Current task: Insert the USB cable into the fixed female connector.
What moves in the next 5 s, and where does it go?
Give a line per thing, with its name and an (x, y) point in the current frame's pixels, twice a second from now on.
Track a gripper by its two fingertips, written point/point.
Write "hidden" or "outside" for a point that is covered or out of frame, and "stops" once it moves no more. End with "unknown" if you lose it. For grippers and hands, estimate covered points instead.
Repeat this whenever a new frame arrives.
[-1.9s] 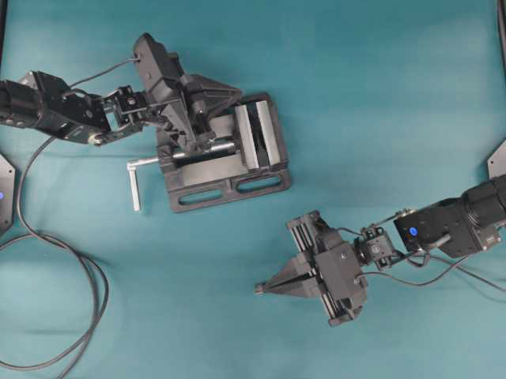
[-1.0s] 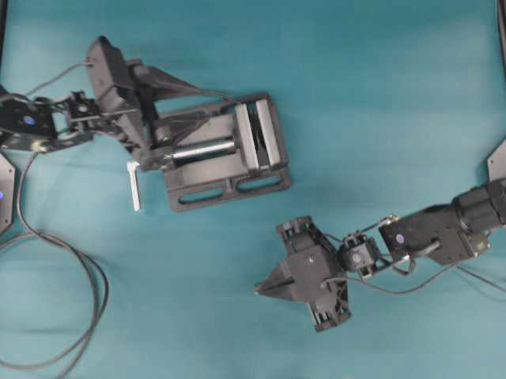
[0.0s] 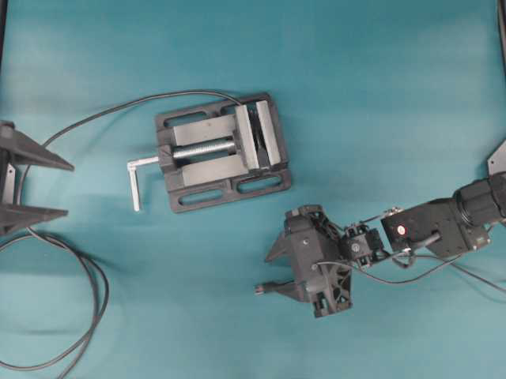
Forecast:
black USB cable plug: (266, 287) (266, 287) (266, 289) (266, 290) (265, 291) (262, 288) (256, 274) (250, 260) (253, 238) (258, 223) (264, 208)
robot's right gripper: (272, 299)/(263, 263) (276, 310)/(265, 275) (271, 302)/(266, 285) (272, 304)/(267, 289) (268, 307)/(263, 292) (266, 303)/(262, 288) (262, 288)/(262, 273) (249, 270)/(252, 256) (251, 246)/(257, 233) (259, 230)/(268, 219) (262, 215)/(274, 207)

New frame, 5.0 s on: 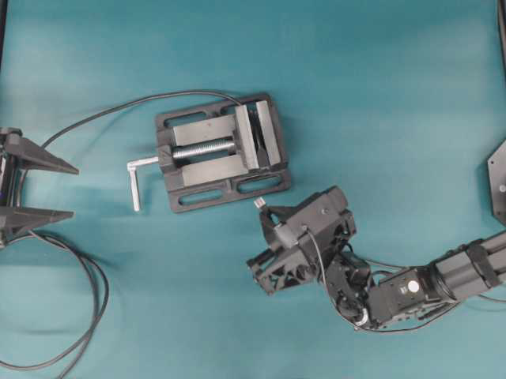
black USB cable plug: (263, 208) (274, 203) (274, 202) (274, 201) (273, 195) (270, 187) (268, 182) (267, 181) (266, 180) stops
robot's right gripper: (261, 215)/(273, 207) (271, 209)/(285, 204) (271, 210)/(286, 206) (271, 207)/(285, 203) (270, 206)/(284, 202) (266, 195)/(280, 191) (266, 187)/(280, 184) (266, 185)/(280, 182) (261, 184)/(276, 180) (265, 182)/(279, 179) (269, 178)/(283, 175)

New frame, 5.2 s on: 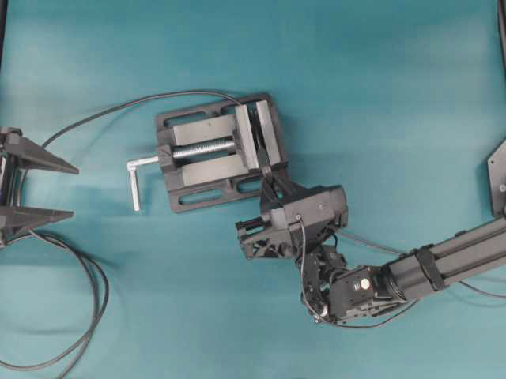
robot's right gripper: (268, 178)/(282, 175) (265, 174)/(279, 171) (258, 166)/(273, 163) (257, 165)/(271, 162) (253, 168)/(267, 164) (252, 169)/(266, 166) (246, 171)/(271, 164) (243, 173)/(277, 164) (245, 191)/(286, 180) (249, 229)/(291, 210) (265, 234)/(302, 214)

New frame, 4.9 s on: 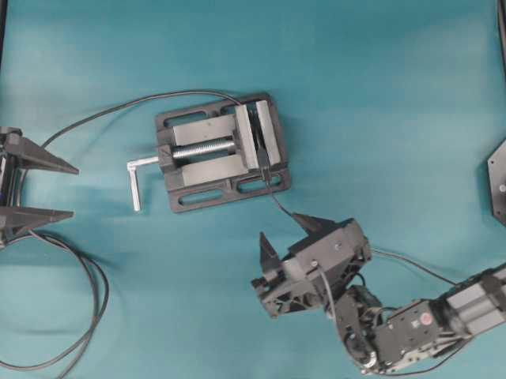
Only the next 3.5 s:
robot's right gripper: (258, 235)/(299, 214) (299, 229)/(322, 208) (343, 215)/(367, 179) (389, 137)/(413, 100) (412, 150)/(425, 110) (415, 182)/(420, 137) (418, 195)/(419, 150) (419, 200)/(419, 155)

